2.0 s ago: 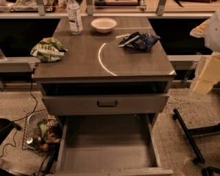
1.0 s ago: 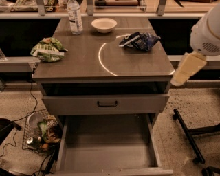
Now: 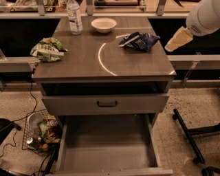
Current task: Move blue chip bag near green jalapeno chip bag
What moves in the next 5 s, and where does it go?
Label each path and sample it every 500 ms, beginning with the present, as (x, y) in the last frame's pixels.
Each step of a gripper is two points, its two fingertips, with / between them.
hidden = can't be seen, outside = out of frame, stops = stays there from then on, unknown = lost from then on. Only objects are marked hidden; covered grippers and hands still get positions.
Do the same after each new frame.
blue chip bag: (140, 41) (140, 41) (140, 41) (140, 41) (140, 41) (137, 39) (136, 39) stops
robot gripper: (167, 49)/(184, 32) (163, 49)/(179, 31) (153, 49)/(165, 31) (145, 50)/(155, 33) (140, 51)/(146, 34) (137, 49)/(142, 34) (137, 47)/(139, 35) (137, 45)/(137, 37) stops

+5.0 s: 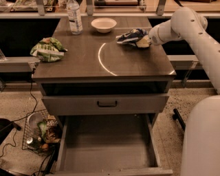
blue chip bag: (135, 37) (135, 37) (135, 37) (134, 34) (132, 22) (127, 13) (120, 14) (110, 25) (99, 37) (90, 46) (81, 54)
robot gripper: (137, 45)/(137, 38) (137, 45)/(137, 38) (137, 45)/(137, 38) (136, 41)/(136, 34) (134, 30)/(134, 22) (129, 21)/(129, 13) (123, 22)/(123, 14) (114, 32)/(114, 23) (105, 44)/(104, 35) (96, 53)/(94, 43) (88, 60)/(86, 50)

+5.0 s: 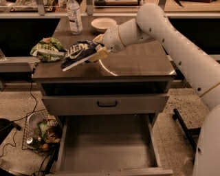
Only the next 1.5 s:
blue chip bag: (81, 54) (76, 57) (73, 58) (70, 57)
robot gripper: (88, 60)/(86, 50) (83, 63)/(81, 53) (80, 64)/(78, 54) (78, 63)/(76, 53)

